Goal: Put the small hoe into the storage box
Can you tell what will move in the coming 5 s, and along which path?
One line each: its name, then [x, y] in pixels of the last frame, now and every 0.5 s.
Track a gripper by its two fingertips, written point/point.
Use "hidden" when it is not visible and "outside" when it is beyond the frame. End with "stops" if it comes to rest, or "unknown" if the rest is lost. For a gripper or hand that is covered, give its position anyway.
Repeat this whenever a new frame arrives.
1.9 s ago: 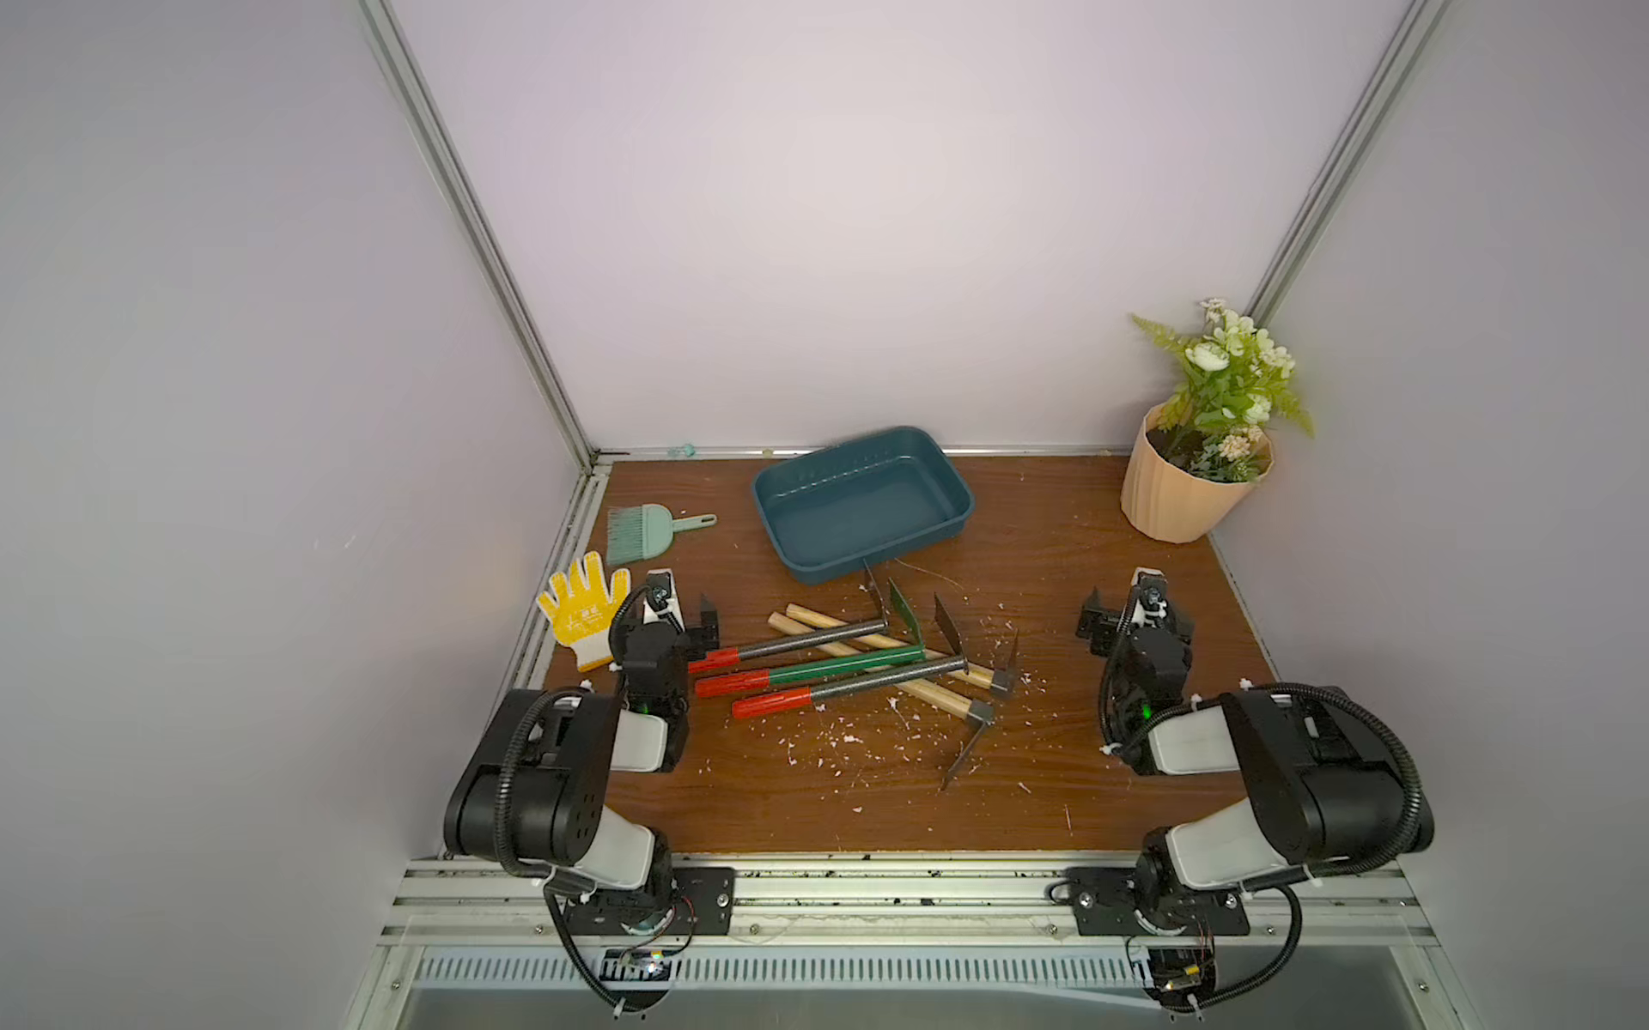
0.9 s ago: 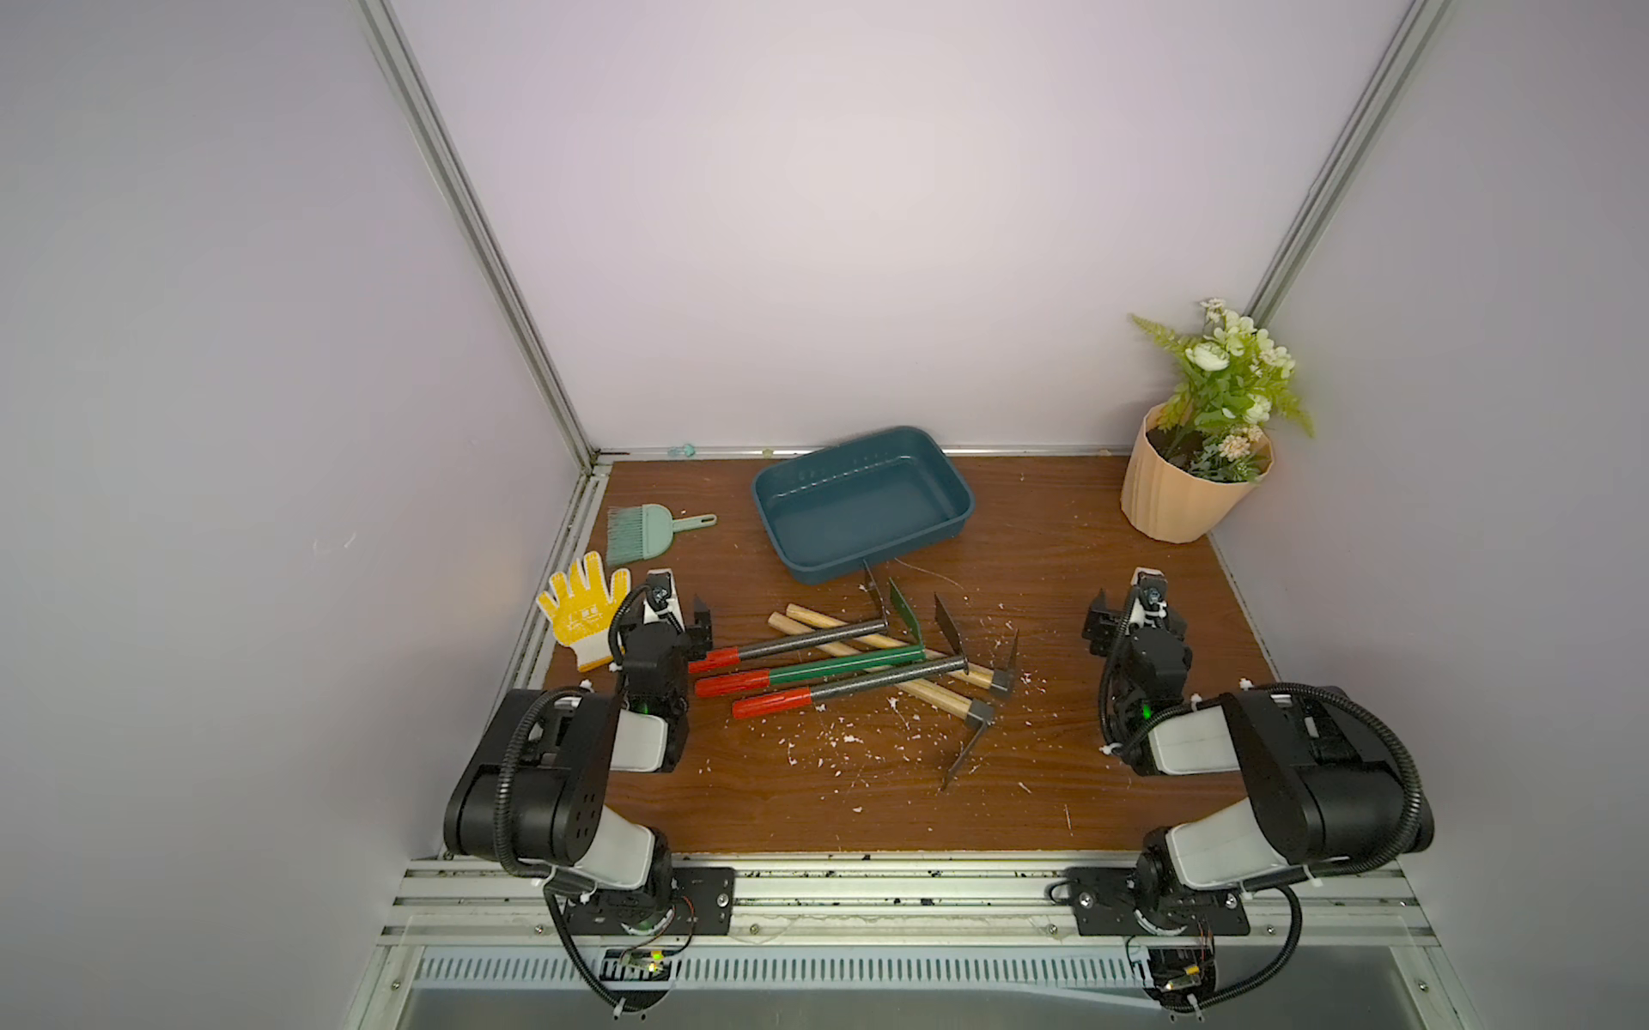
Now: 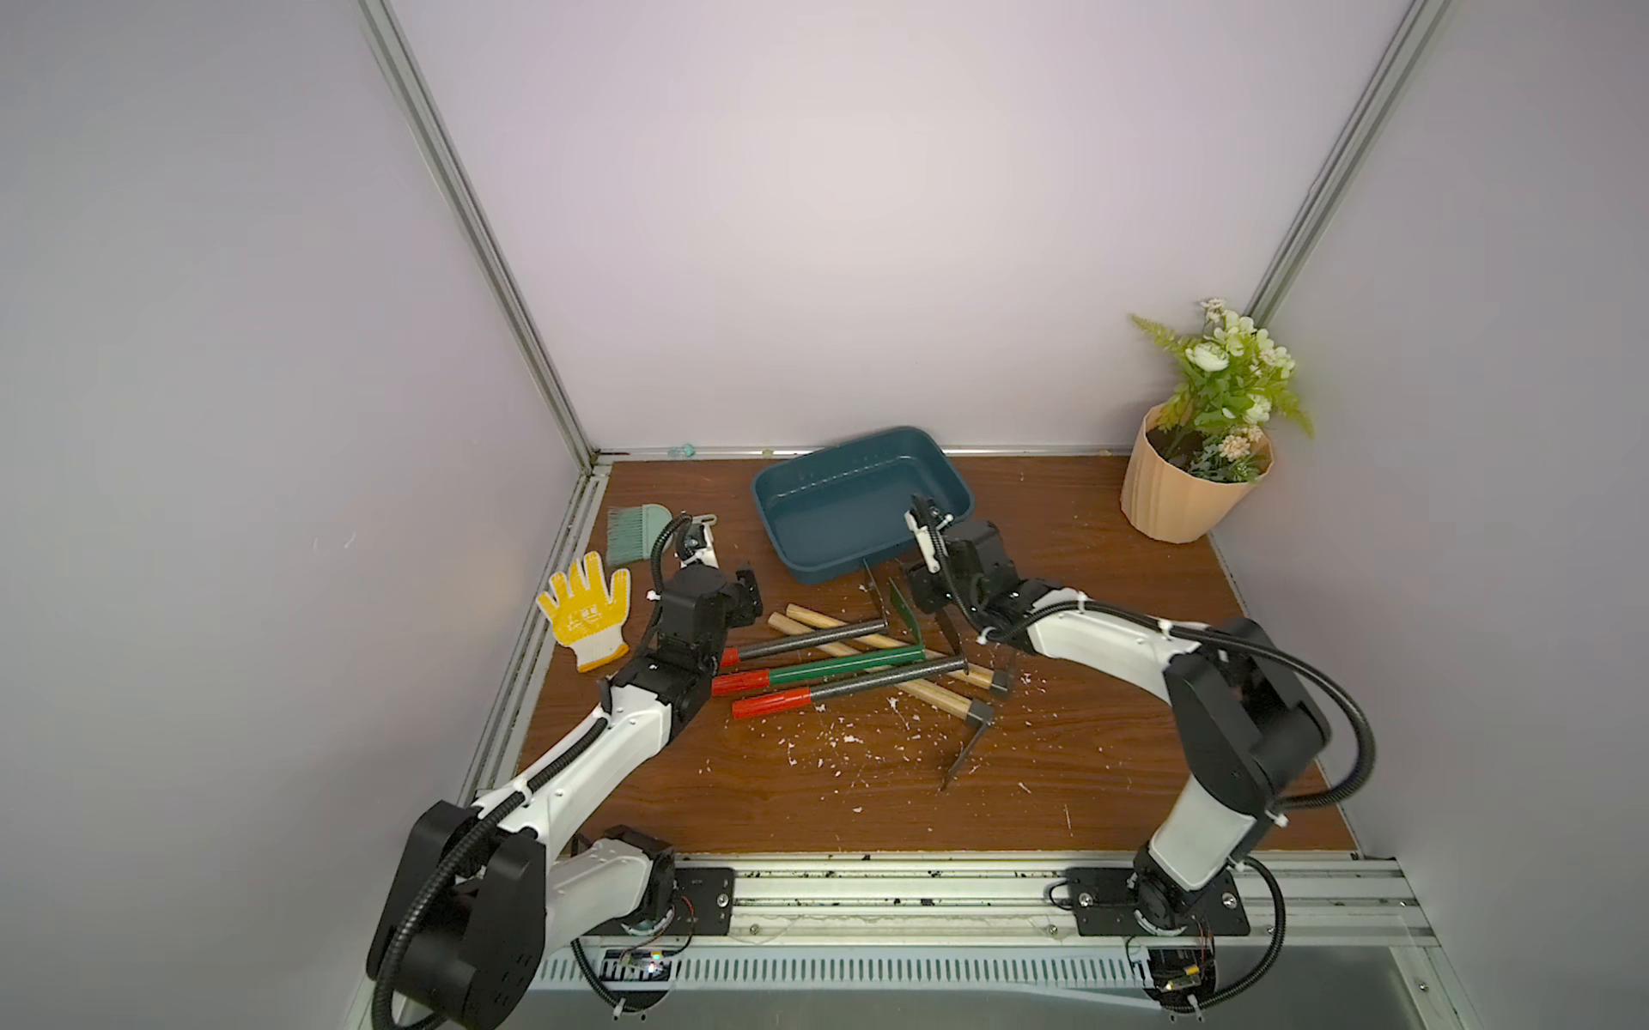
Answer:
grey hoe with red grip: [794, 641] [794, 641] [794, 642] [802, 649] [810, 654] [824, 652] [845, 644] [863, 627] [869, 619] [873, 606] [851, 577]
robot's left gripper: [703, 574]/[749, 565] [701, 590]/[747, 581] [701, 593]/[747, 583] [702, 595]/[747, 586] [702, 597]/[747, 587] [728, 591]/[771, 587] [831, 590]/[863, 608] [859, 600]/[882, 625] [874, 614]/[889, 632] [880, 622]/[888, 630] [817, 579]/[827, 588]
robot's right gripper: [899, 571]/[926, 558] [844, 568]/[866, 556] [855, 573]/[867, 567] [859, 574]/[861, 573] [867, 577]/[868, 576] [882, 539]/[883, 539] [896, 511]/[896, 510] [916, 490]/[917, 489] [914, 483]/[914, 482] [922, 486]/[923, 485] [932, 464]/[945, 454]

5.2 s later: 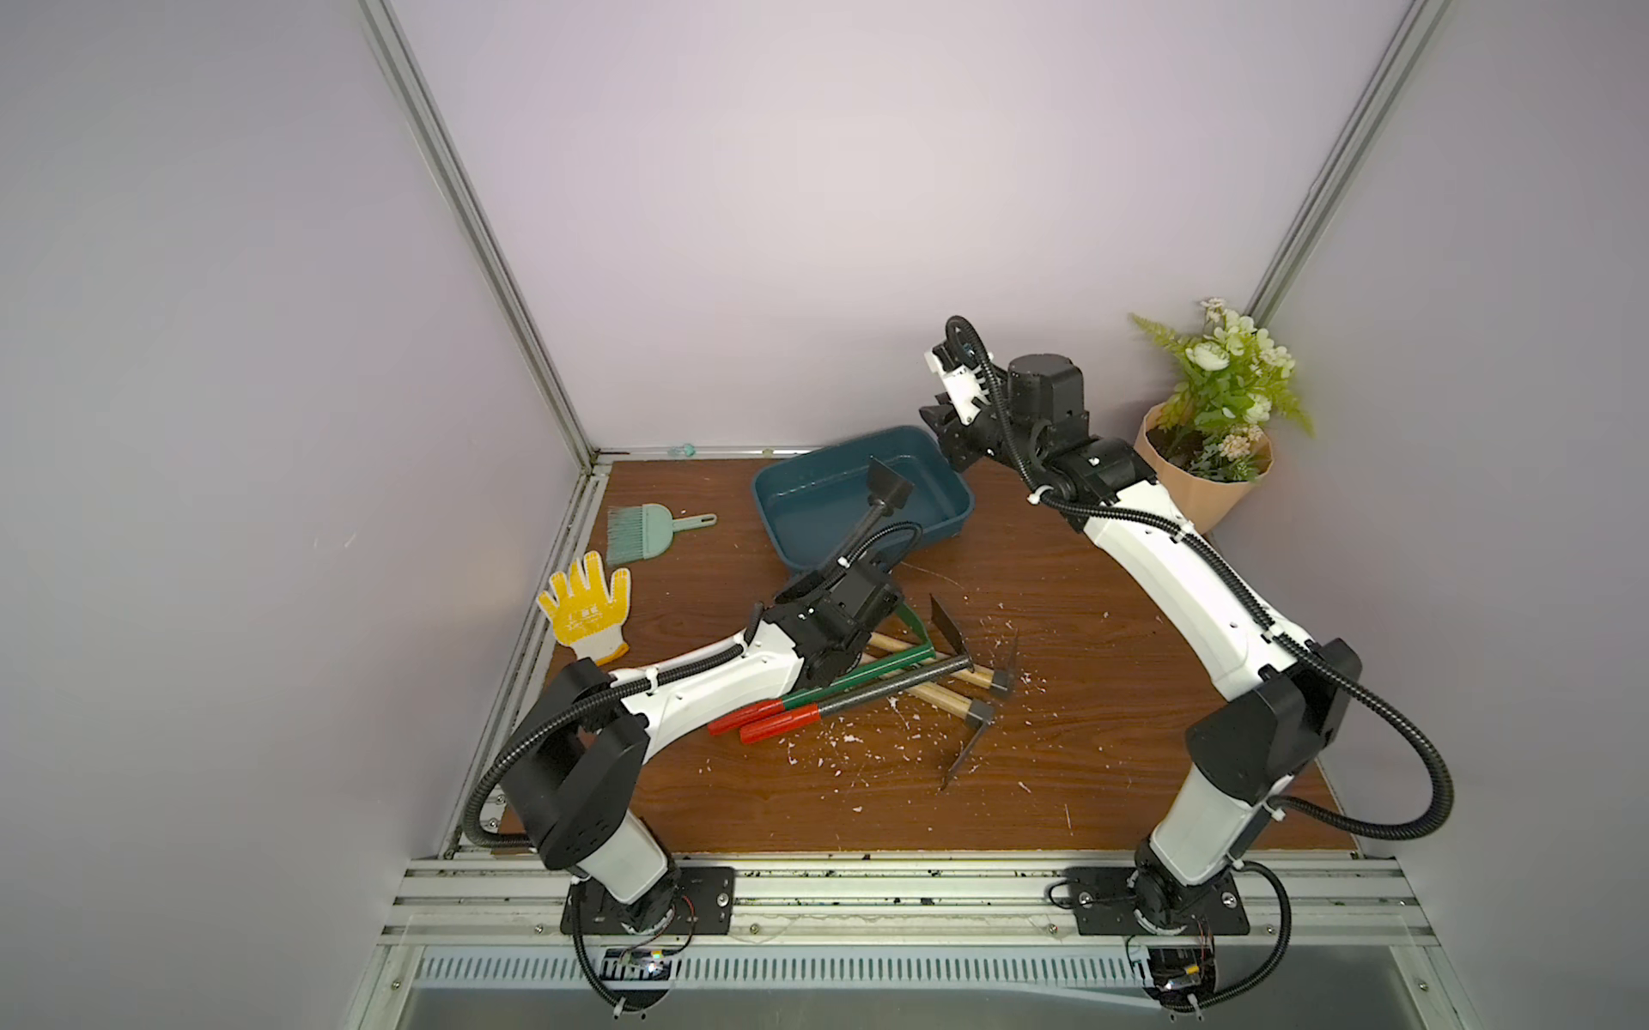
grey hoe with red grip: [840, 564] [823, 551] [827, 554] [833, 558] [835, 556] [825, 558] [819, 513] [828, 479] [837, 465] stops
robot's left gripper: [794, 578]/[802, 587] [778, 571]/[784, 580] [784, 574]/[789, 583] [790, 576]/[796, 586] [794, 574]/[800, 583] [796, 571]/[808, 588] [803, 538]/[851, 563] [766, 536]/[823, 554] stops
robot's right gripper: [918, 415]/[933, 404] [884, 460]/[897, 448] [883, 464]/[896, 452] [886, 482]/[898, 470] [883, 484]/[894, 473] [890, 480]/[890, 480] [909, 456]/[910, 456] [911, 452]/[911, 452] [923, 444]/[924, 444] [921, 444]/[932, 442] [928, 432]/[943, 428]

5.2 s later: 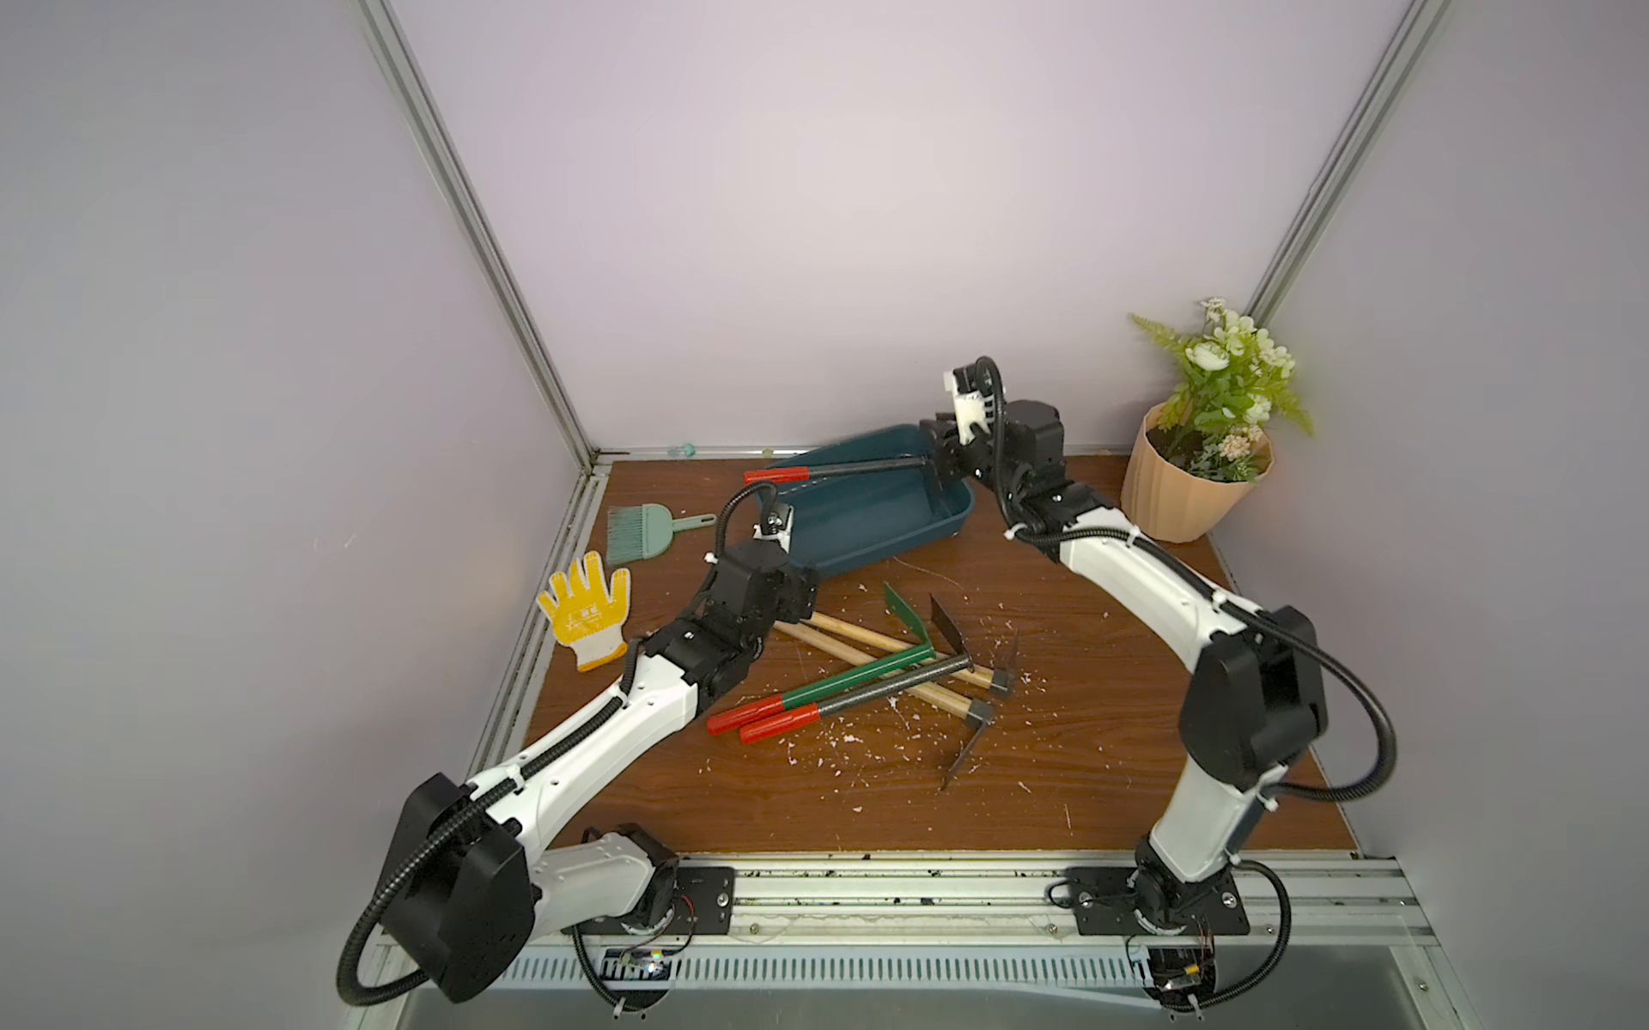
green hoe with red grip: [830, 680] [830, 680] [830, 680] [832, 676] [839, 664] [847, 651] [860, 635] [868, 623] [870, 614] [846, 592] [821, 557]
robot's left gripper: [753, 553]/[809, 563] [764, 555]/[817, 560] [748, 568]/[799, 571] [771, 571]/[818, 580] [770, 571]/[817, 580] [785, 558]/[831, 572] [836, 575]/[871, 602] [860, 592]/[887, 624] [868, 602]/[890, 627] [877, 606]/[885, 615] [795, 570]/[806, 578]
robot's right gripper: [916, 431]/[930, 426] [900, 598]/[911, 590] [895, 613]/[905, 605] [879, 591]/[888, 584] [888, 596]/[889, 595] [896, 572]/[897, 571] [905, 492]/[906, 490] [900, 492]/[902, 491] [903, 484]/[904, 482] [911, 482]/[914, 479] [918, 442]/[935, 427]

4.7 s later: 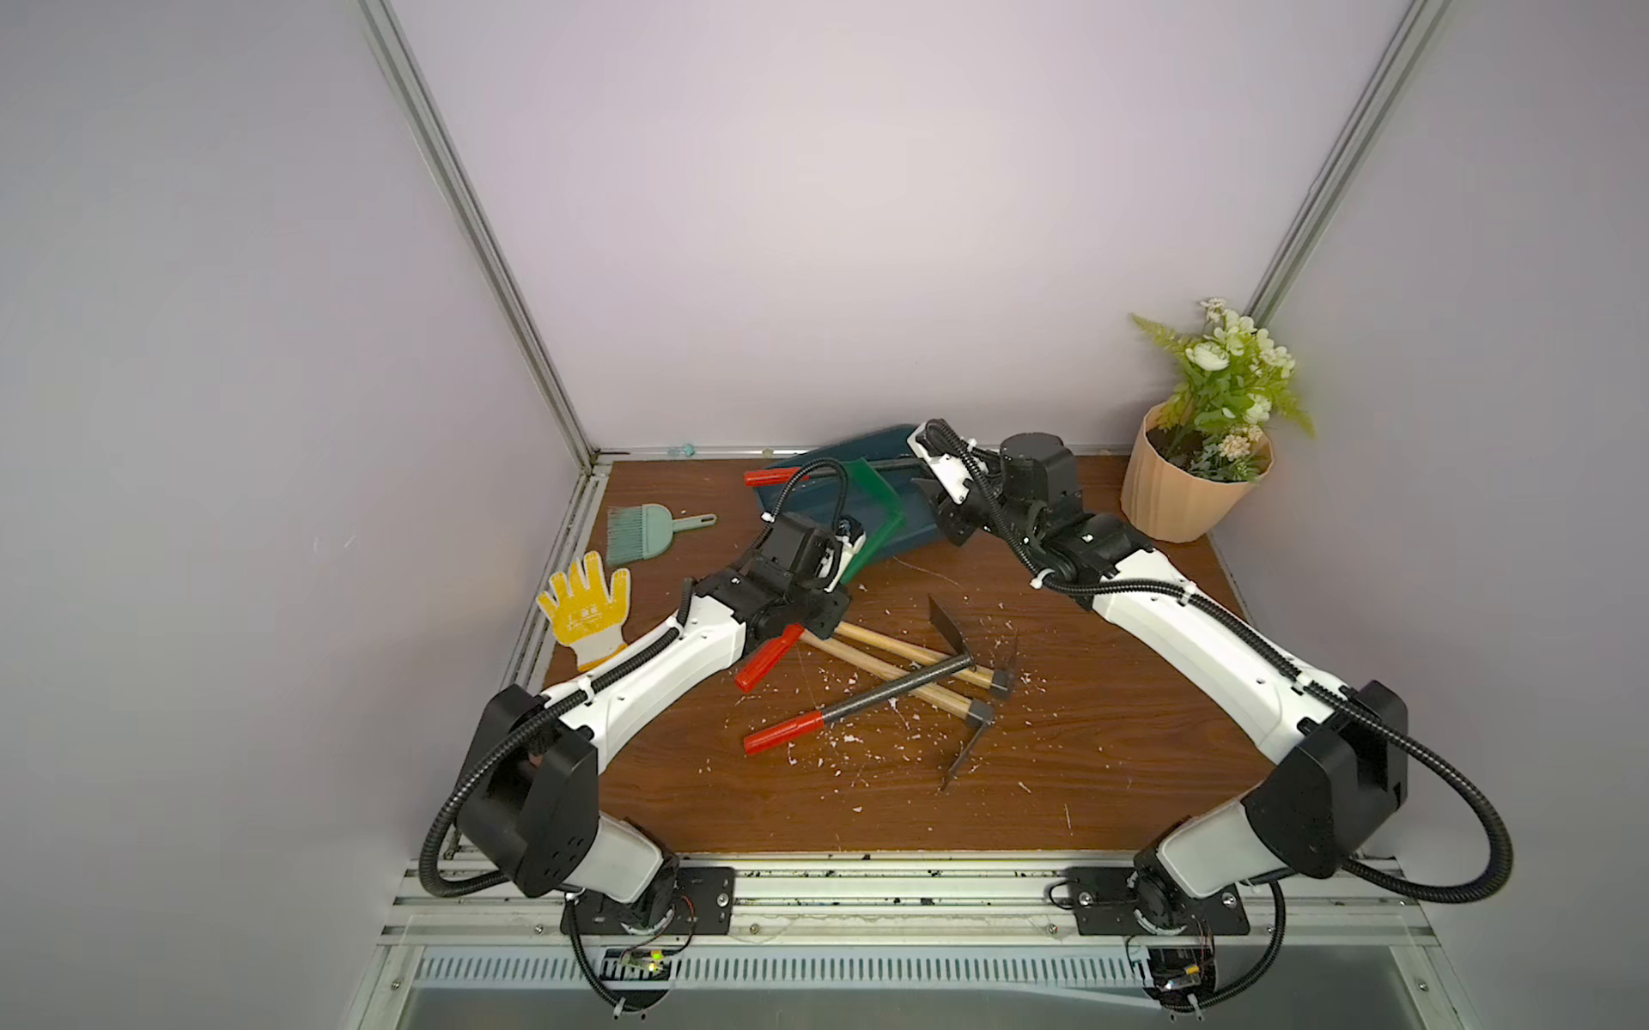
green hoe with red grip: [830, 582] [819, 550] [819, 552] [822, 556] [821, 556] [819, 557] [822, 556] [829, 527] [837, 495] [847, 501] [852, 495]
robot's left gripper: [833, 590]/[844, 597] [791, 573]/[800, 582] [785, 570]/[791, 580] [793, 573]/[798, 583] [796, 573]/[801, 584] [792, 574]/[797, 585] [785, 557]/[814, 591] [745, 527]/[811, 550] stops
robot's right gripper: [914, 484]/[926, 471] [900, 429]/[916, 416] [873, 464]/[887, 450] [877, 466]/[890, 452] [870, 478]/[883, 464] [865, 493]/[870, 487] [879, 488]/[880, 487] [924, 473]/[926, 473] [934, 462]/[935, 462] [936, 482]/[937, 482] [940, 483]/[941, 483]

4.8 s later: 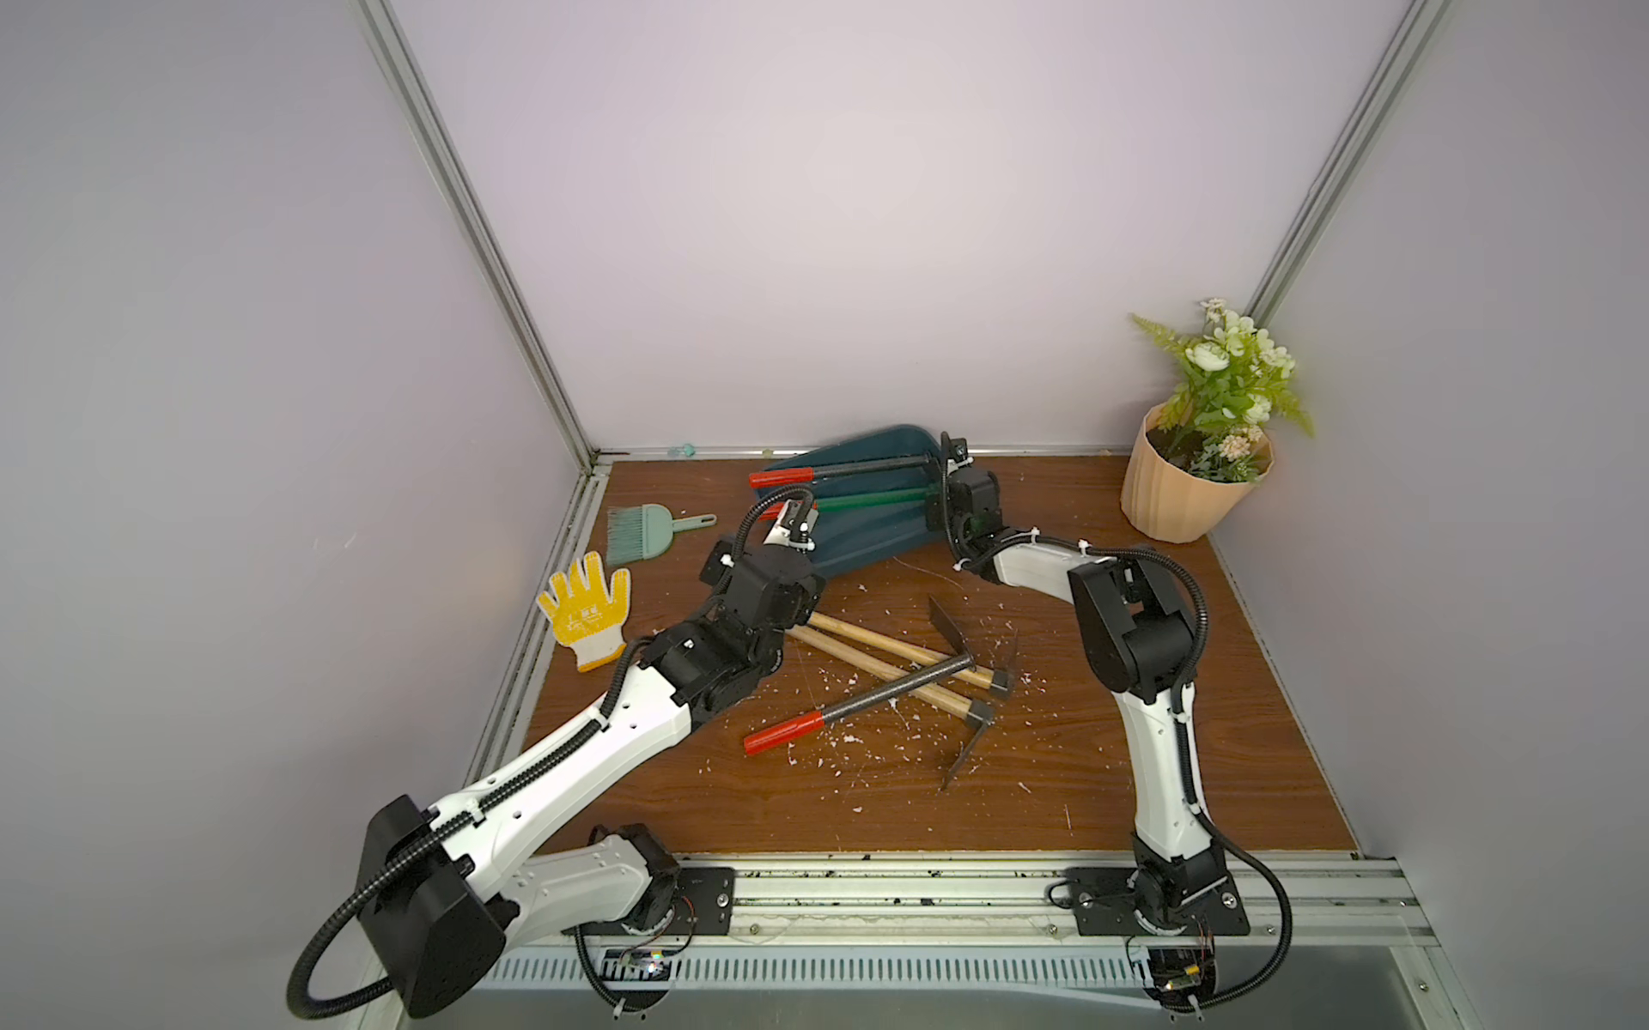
robot's left gripper: [737, 538]/[801, 561] [742, 538]/[805, 562] [744, 538]/[806, 562] [743, 542]/[806, 563] [725, 541]/[791, 559] [724, 546]/[789, 563] [728, 555]/[793, 572] [762, 564]/[823, 580] stops
robot's right gripper: [942, 486]/[943, 486] [928, 476]/[938, 475] [926, 453]/[942, 450] [887, 430]/[899, 426] [885, 487]/[895, 485] [879, 487]/[888, 485] [905, 456]/[916, 453] [930, 582]/[945, 573] [942, 625]/[958, 615] [935, 629]/[950, 620] [937, 615]/[938, 614]

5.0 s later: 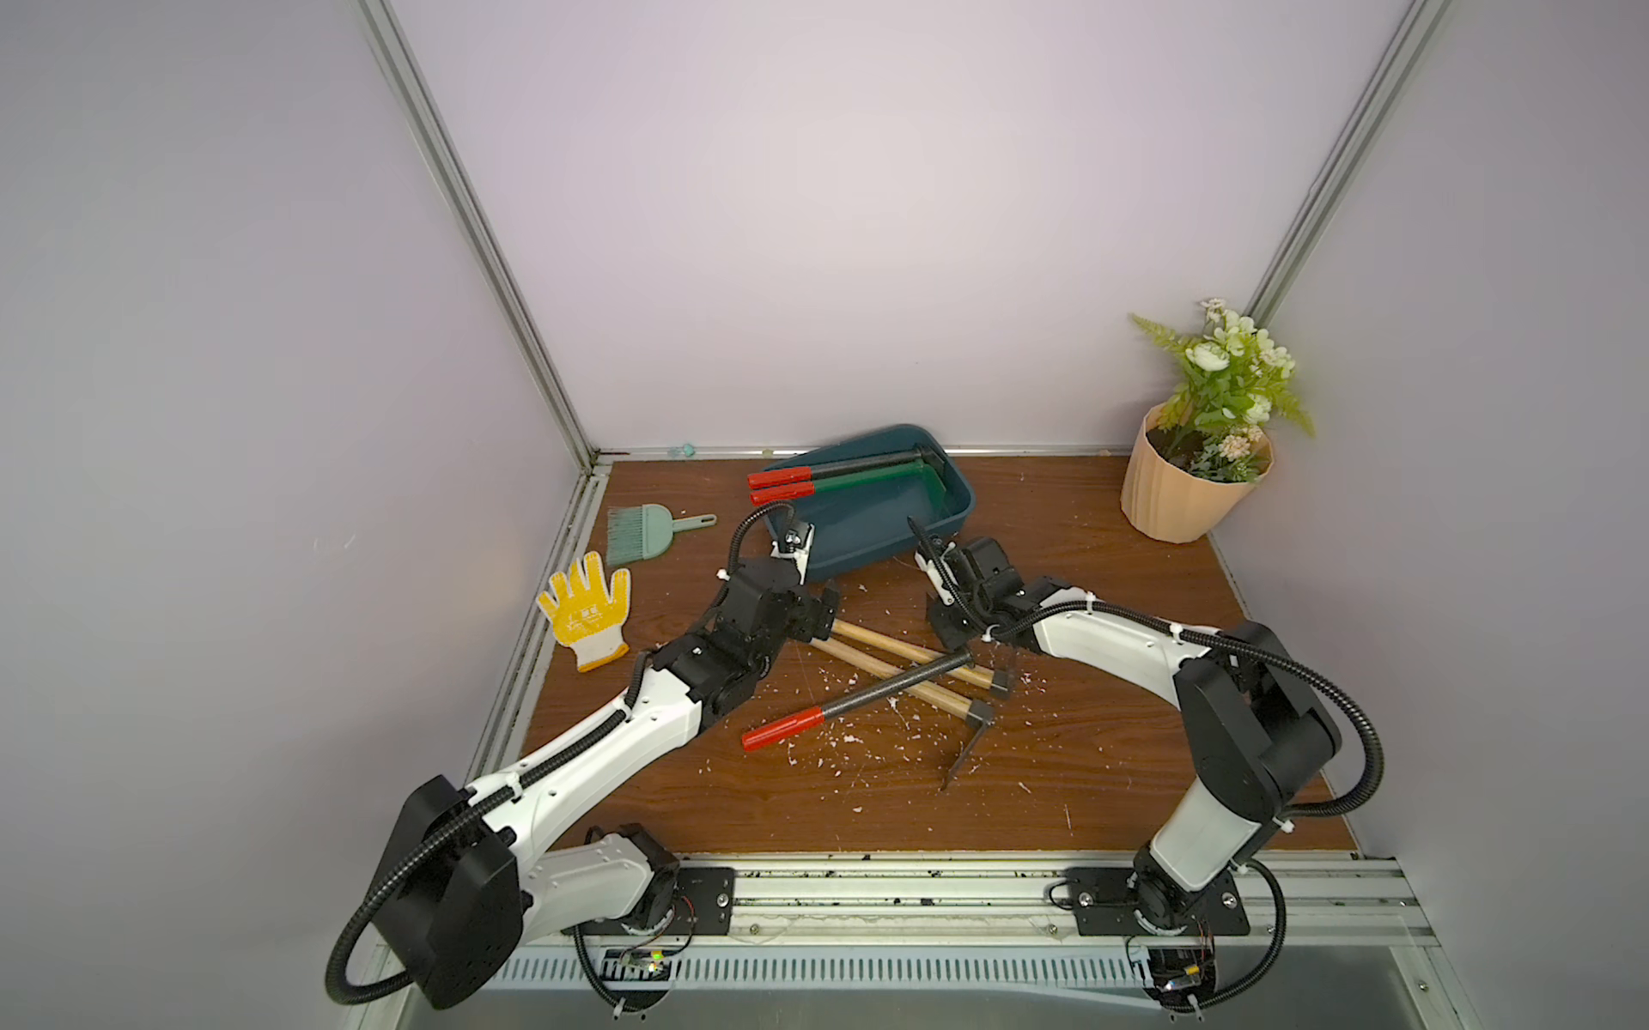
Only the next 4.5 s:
dark grey hoe with red grip: [863, 693] [866, 640] [868, 636] [875, 634] [871, 628] [842, 580] stops
robot's left gripper: [769, 564]/[830, 581] [833, 584]/[879, 613] [872, 606]/[897, 635] [894, 621]/[908, 641] [890, 621]/[898, 630] [809, 585]/[818, 594] [801, 577]/[807, 587] [807, 580]/[812, 590] stops
robot's right gripper: [937, 615]/[938, 614] [941, 546]/[942, 545] [941, 521]/[942, 520] [947, 512]/[948, 511] [945, 511]/[948, 509] [943, 476]/[960, 463] [903, 473]/[918, 460] [892, 485]/[906, 470] [887, 494]/[894, 487] [889, 481]/[890, 480]

